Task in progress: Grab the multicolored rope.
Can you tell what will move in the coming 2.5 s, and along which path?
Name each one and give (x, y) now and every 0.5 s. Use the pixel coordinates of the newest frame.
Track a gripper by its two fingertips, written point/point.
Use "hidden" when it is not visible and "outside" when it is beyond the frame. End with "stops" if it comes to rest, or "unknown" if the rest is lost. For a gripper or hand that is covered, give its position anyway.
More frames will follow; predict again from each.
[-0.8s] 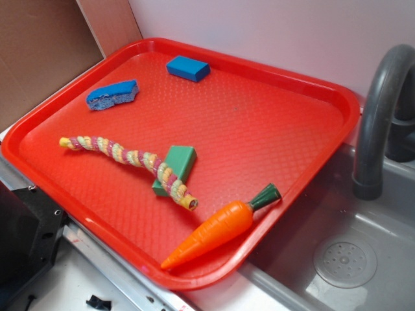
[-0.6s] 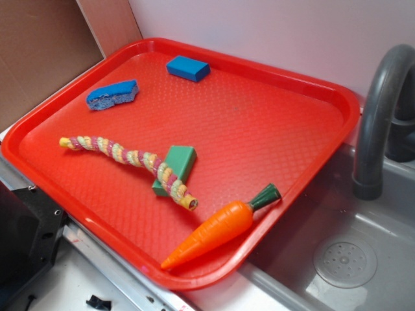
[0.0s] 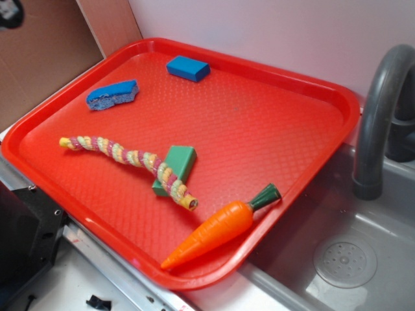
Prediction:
robot's right gripper: outside/(9, 19) (12, 89)/(69, 67) (73, 146)/(115, 112) (96, 170)/(133, 139) (114, 169)/(146, 143) (121, 164)/(138, 151)

